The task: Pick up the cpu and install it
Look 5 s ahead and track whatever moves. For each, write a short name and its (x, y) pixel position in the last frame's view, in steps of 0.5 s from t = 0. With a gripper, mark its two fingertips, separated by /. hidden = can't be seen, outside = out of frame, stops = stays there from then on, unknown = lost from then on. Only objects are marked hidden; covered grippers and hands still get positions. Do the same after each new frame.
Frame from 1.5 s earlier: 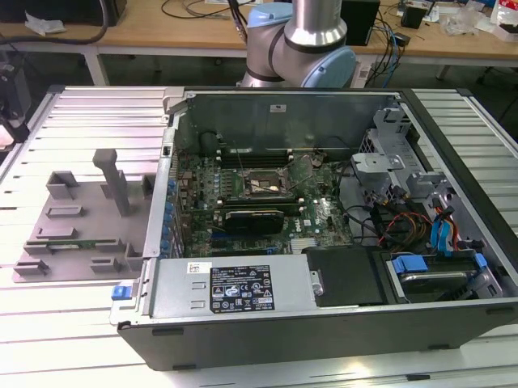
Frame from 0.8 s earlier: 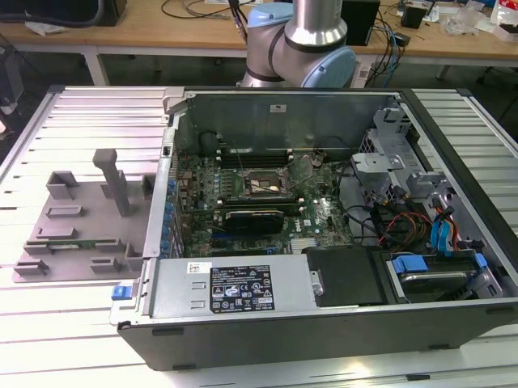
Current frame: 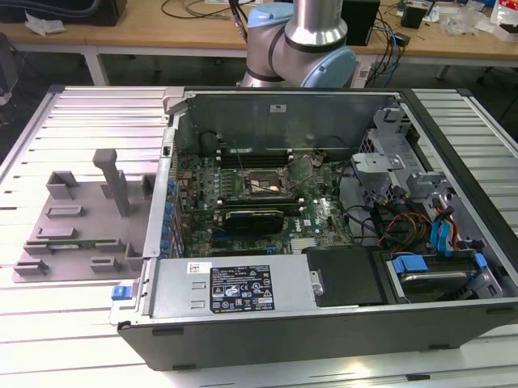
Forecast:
square silver CPU: hidden hidden (28, 118) (40, 118) (62, 118) (83, 117) (104, 117) (128, 117) (151, 117) (175, 116) (197, 116)
gripper: (16, 127)/outside (25, 127)/outside (46, 127)/(10, 128) (66, 126)/(30, 127) (85, 126)/(49, 127) (103, 126)/(67, 127) (128, 125)/(92, 126) (147, 125)/(112, 126) (169, 124)/(134, 126) (197, 124)/(163, 125) (214, 124)/(180, 125)

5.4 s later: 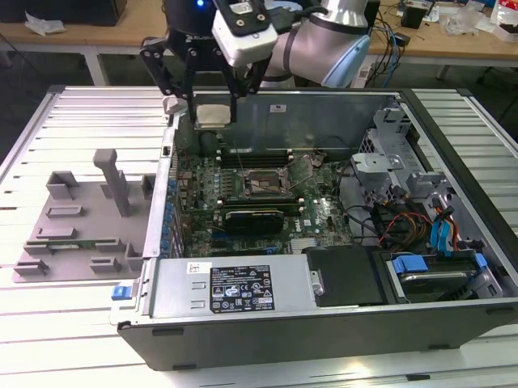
square silver CPU: (213, 116) (232, 116) (246, 118) (255, 123) (264, 128) (272, 132) (281, 137) (284, 141) (286, 146) (286, 150) (287, 155)
gripper: (229, 123)/(195, 124) (249, 123)/(216, 124) (267, 123)/(233, 124) (282, 123)/(249, 124) (288, 130)/(255, 131) (292, 137)/(261, 138) (296, 141)/(265, 142) (298, 146)/(268, 146) (301, 149)/(271, 150) (302, 153)/(272, 154) (301, 157)/(272, 158)

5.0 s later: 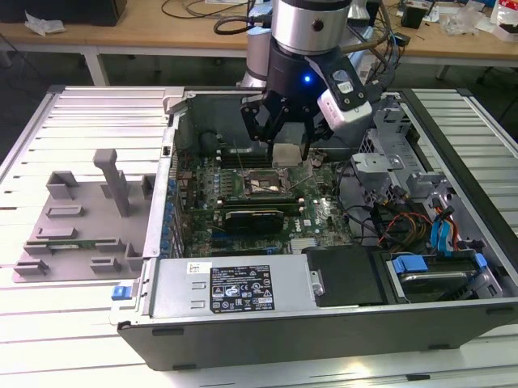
square silver CPU: (287, 155) (285, 157) (283, 154) (280, 150) (276, 150) stops
gripper: (301, 157)/(272, 158) (299, 161)/(271, 162) (297, 158)/(269, 159) (293, 154)/(266, 154) (289, 153)/(262, 153) stops

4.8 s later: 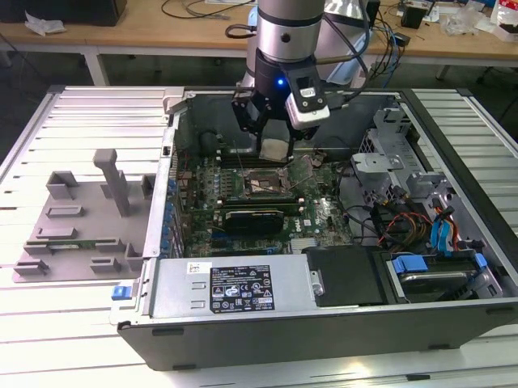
gripper: (288, 155)/(262, 151) (288, 156)/(262, 151) (288, 157)/(263, 150) (288, 159)/(265, 149) (287, 160)/(267, 148) (286, 162)/(269, 148) (285, 163)/(271, 147) (283, 165)/(273, 147) (281, 166)/(273, 148) (278, 168)/(270, 150) (277, 171)/(270, 153)

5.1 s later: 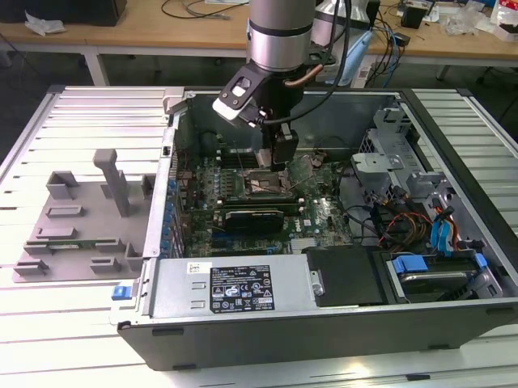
square silver CPU: (270, 157) (269, 159) (268, 160) (267, 163) (267, 166) (266, 169) (266, 172) (266, 174) stops
gripper: (277, 171)/(269, 153) (276, 172)/(270, 154) (274, 174)/(270, 156) (274, 177)/(269, 159) (273, 181)/(269, 163) (272, 182)/(268, 165) (271, 184)/(267, 167) (271, 187)/(267, 169) (270, 188)/(266, 171) stops

